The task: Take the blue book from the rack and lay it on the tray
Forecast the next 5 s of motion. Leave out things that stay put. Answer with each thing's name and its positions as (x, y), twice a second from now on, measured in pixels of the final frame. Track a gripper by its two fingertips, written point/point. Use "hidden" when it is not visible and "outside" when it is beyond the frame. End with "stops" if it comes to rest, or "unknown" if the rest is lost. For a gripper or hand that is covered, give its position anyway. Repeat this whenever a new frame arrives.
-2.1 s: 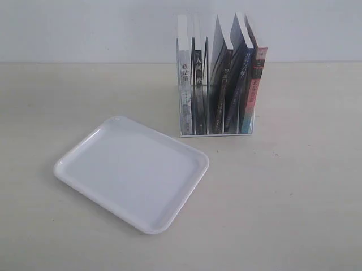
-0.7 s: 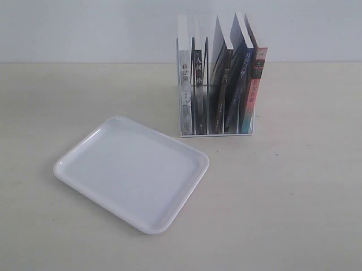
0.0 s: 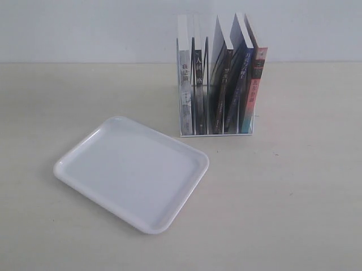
red and teal book: (252, 75) (252, 75) (252, 75) (252, 75) (252, 75) (252, 75) (253, 75) (255, 71) (257, 61) (258, 39) (256, 47)
robot's right gripper: outside outside (343, 66)/(343, 66) outside (262, 38)/(273, 37) (246, 60)/(268, 59) (243, 72)/(259, 72) (246, 78)/(256, 78) (250, 54)/(260, 54) (255, 28)/(266, 28) (255, 30)/(265, 30)

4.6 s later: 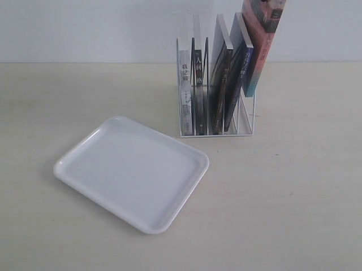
red and teal book: (259, 35) (256, 49) (253, 60) (252, 68) (252, 73) stops
dark brown book: (221, 75) (221, 75) (221, 75) (221, 75) (221, 75) (221, 75) (221, 67) (220, 49) (220, 33) (219, 40) (218, 47)
robot's right gripper: (255, 28)/(266, 28) (253, 36)/(264, 36) (244, 64)/(254, 64) (239, 49)/(256, 49) (211, 32)/(229, 32) (211, 49)/(230, 46) (206, 73)/(223, 71) (211, 79)/(216, 78) (215, 32)/(221, 31) (215, 31)/(221, 30) (211, 47)/(217, 47)

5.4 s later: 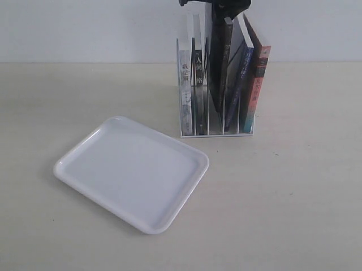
blue book with orange moon: (237, 72) (237, 72) (237, 72) (237, 72) (237, 72) (235, 71) (235, 61) (238, 23) (239, 12) (242, 1) hidden
dark brown book: (219, 55) (213, 69) stops
robot's right gripper: (211, 54)/(217, 53) (213, 46)/(223, 44) (228, 34)/(228, 34) (237, 59)/(253, 56) (224, 71)/(247, 68) (222, 81)/(244, 79) (221, 88)/(235, 88) (244, 8)/(251, 7) (246, 5)/(253, 5) outside outside

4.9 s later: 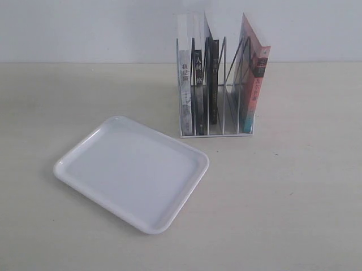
blue book with orange moon: hidden (51, 59) (74, 75) (103, 96) (131, 116) (123, 129) (116, 128) (131, 163) (134, 171) stops
robot's right gripper: outside outside (145, 121)/(142, 112) (125, 124)/(119, 117) (136, 129)/(131, 122) (133, 149)/(129, 142) (131, 146)/(128, 126) (130, 151)/(129, 126) (152, 107)/(152, 107) (153, 108)/(153, 108) (156, 118)/(156, 118)

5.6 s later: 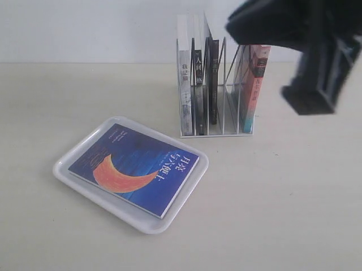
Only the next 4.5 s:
robot's right gripper: (212, 58)/(212, 58) outside outside outside outside outside outside stops

